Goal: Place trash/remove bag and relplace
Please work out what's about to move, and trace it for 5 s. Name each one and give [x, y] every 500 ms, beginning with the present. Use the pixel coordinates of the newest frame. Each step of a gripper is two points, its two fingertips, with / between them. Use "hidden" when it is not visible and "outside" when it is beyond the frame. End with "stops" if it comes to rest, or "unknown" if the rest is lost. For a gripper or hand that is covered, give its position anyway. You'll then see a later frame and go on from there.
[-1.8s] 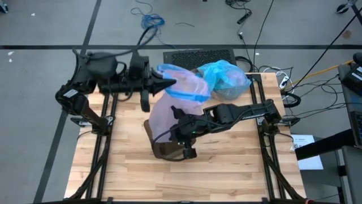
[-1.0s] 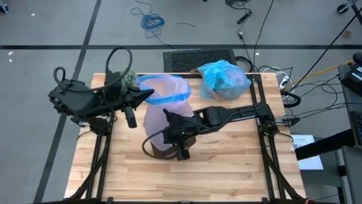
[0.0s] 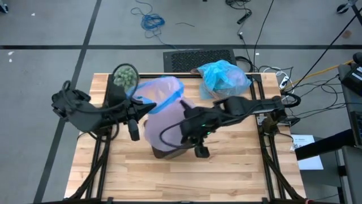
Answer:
pink trash bag with blue rim: [163, 113] [167, 116] [167, 117] [159, 114] [154, 114] [161, 120] [164, 123] [166, 127] [171, 130] [170, 128] [171, 126]
robot's left gripper: [157, 104]/[157, 104] [160, 110]/[160, 110] [159, 109]/[159, 109] [157, 110]/[157, 110] [156, 112]/[156, 112] [161, 120]/[161, 120] [173, 142]/[173, 142] [174, 157]/[174, 157] [177, 164]/[177, 164] [175, 160]/[175, 160] [174, 155]/[174, 155]
robot's right gripper: [182, 143]/[182, 143] [190, 129]/[190, 129] [188, 132]/[188, 132] [172, 143]/[172, 143] [172, 145]/[172, 145] [185, 137]/[185, 137] [194, 134]/[194, 134] [185, 136]/[185, 136] [181, 130]/[181, 130] [175, 133]/[175, 133] [190, 138]/[190, 138]

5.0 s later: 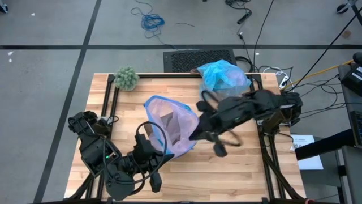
robot's left gripper: [174, 155]/[174, 155] [178, 151]/[178, 151] [181, 147]/[181, 147] [178, 162]/[179, 167] [174, 162]/[175, 168] [162, 169]/[163, 171] [164, 167]/[164, 167] [158, 153]/[158, 153] [158, 143]/[158, 143] [167, 140]/[167, 140] [174, 135]/[174, 135]
robot's right gripper: [190, 138]/[190, 138] [193, 155]/[189, 146] [183, 153]/[182, 150] [183, 150]/[183, 150] [183, 149]/[183, 149] [183, 148]/[183, 148] [186, 145]/[186, 145] [186, 145]/[186, 145] [186, 145]/[186, 145] [186, 144]/[186, 144] [187, 142]/[187, 142]

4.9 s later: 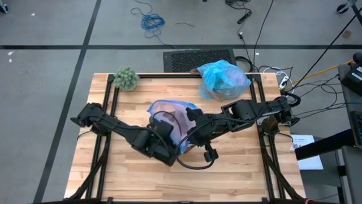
pink trash bag with blue rim: [174, 126] [173, 125] [173, 125] [173, 125] [173, 125] [173, 124] [172, 125] [171, 126] [171, 129] [171, 133] [171, 135]
robot's left gripper: [173, 135]/[173, 135] [170, 142]/[170, 142] [164, 150]/[164, 150] [163, 154]/[164, 156] [159, 143]/[159, 145] [158, 138]/[158, 144] [162, 135]/[161, 143] [157, 148]/[157, 148] [155, 159]/[155, 159] [154, 153]/[154, 153] [153, 161]/[153, 161]

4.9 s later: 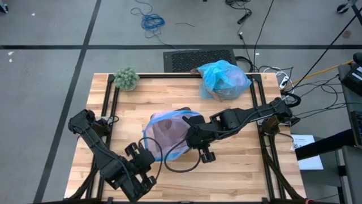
pink trash bag with blue rim: [171, 135] [171, 136] [172, 137] [174, 136] [175, 136] [175, 136] [175, 137] [176, 138] [176, 138] [176, 141] [176, 144]
robot's left gripper: [153, 161]/[153, 161] [153, 157]/[153, 157] [156, 156]/[156, 156] [157, 155]/[157, 155] [157, 156]/[157, 156] [158, 155]/[158, 155] [160, 155]/[160, 155] [158, 161]/[160, 163] [161, 163]/[165, 169] [156, 163]/[159, 168] [153, 173]/[157, 179]
robot's right gripper: [192, 145]/[192, 145] [192, 146]/[192, 146] [193, 146]/[193, 146] [197, 151]/[196, 144] [204, 149]/[201, 138] [206, 148]/[206, 147] [202, 151]/[202, 151] [202, 148]/[202, 146] [203, 150]/[201, 139] stops

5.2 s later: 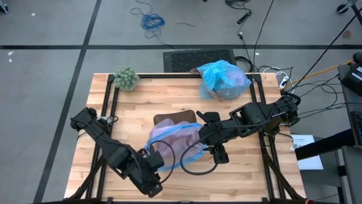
pink trash bag with blue rim: [176, 145] [176, 145] [176, 145] [176, 145] [176, 145] [176, 145] [176, 145] [177, 141] [178, 137] stops
robot's left gripper: [156, 172]/[159, 179] [158, 151]/[161, 154] [154, 146]/[155, 147] [159, 136]/[160, 136] [161, 143]/[161, 143] [159, 137]/[161, 141] [164, 133]/[166, 136] [166, 131]/[166, 131] [167, 112]/[167, 112] [161, 113]/[161, 113] [155, 111]/[155, 111]
robot's right gripper: [203, 149]/[201, 139] [199, 139]/[198, 128] [194, 128]/[194, 118] [195, 127]/[195, 124] [194, 125]/[194, 125] [194, 123]/[194, 123] [194, 123]/[194, 123] [195, 123]/[195, 123] [196, 111]/[196, 111] [195, 108]/[195, 108] [192, 108]/[192, 108]

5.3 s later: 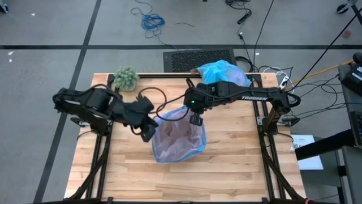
pink trash bag with blue rim: [179, 137] [178, 136] [177, 133] [179, 134] [184, 136] [186, 139] [187, 141] [188, 141] [189, 141] [190, 144] [190, 144]
brown trash bin: [179, 136] [179, 136] [178, 134] [180, 135] [184, 137] [186, 139] [187, 141] [188, 141] stops
robot's left gripper: [158, 123]/[159, 124] [154, 123]/[159, 129] [154, 114]/[154, 114] [155, 119]/[155, 119] [161, 123]/[161, 123] [161, 124]/[161, 124] [163, 124]/[163, 124] [166, 124]/[166, 124] stops
robot's right gripper: [191, 107]/[191, 107] [191, 107]/[191, 107] [192, 107]/[192, 107] [192, 105]/[192, 105] [195, 107]/[195, 107] [199, 114]/[199, 114] [200, 116]/[200, 116] [203, 111]/[203, 111] [208, 118]/[211, 114] [216, 129]/[216, 128] [219, 126]/[220, 122]

